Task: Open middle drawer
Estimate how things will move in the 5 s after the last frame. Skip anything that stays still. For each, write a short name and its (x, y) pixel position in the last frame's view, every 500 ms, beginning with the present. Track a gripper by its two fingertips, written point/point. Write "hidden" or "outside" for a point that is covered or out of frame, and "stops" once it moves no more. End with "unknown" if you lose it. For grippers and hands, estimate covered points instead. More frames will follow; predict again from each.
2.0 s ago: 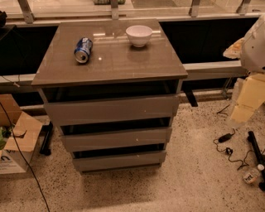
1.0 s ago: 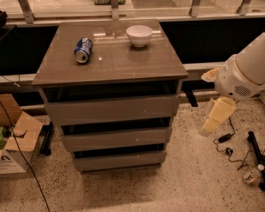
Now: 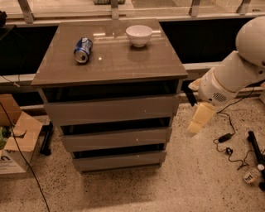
robot gripper: (190, 134)/(189, 86) (177, 143)/(178, 98) (163, 150)/(167, 106) (157, 155)/(162, 115) (151, 161)/(157, 124) (148, 160)/(154, 126) (148, 159)/(153, 126) (145, 158)/(153, 126) (142, 156)/(153, 126) (141, 153)/(152, 125) (140, 149)/(151, 124)

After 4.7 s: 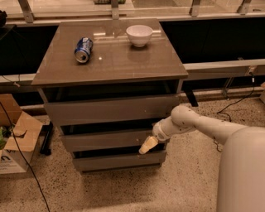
gray drawer: (117, 136) (117, 136) (117, 137) (117, 139) (117, 140) (117, 140) (117, 140) (117, 141) (117, 142) (117, 145) (117, 148)
robot gripper: (141, 152)/(152, 124) (139, 148)/(150, 125) (141, 142)/(148, 128) (143, 139)/(146, 132) (143, 141)/(145, 132) (141, 141)/(145, 132) (139, 147)/(148, 126) (139, 150)/(147, 133) (140, 154)/(147, 140) (142, 150)/(146, 141) (141, 153)/(144, 144)

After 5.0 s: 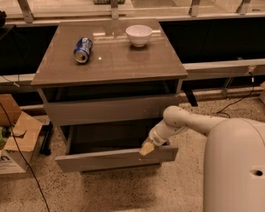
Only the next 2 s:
robot gripper: (141, 153)/(144, 144) (138, 158)/(146, 136) (138, 162)/(148, 137) (140, 165)/(149, 143) (142, 167)/(151, 149)

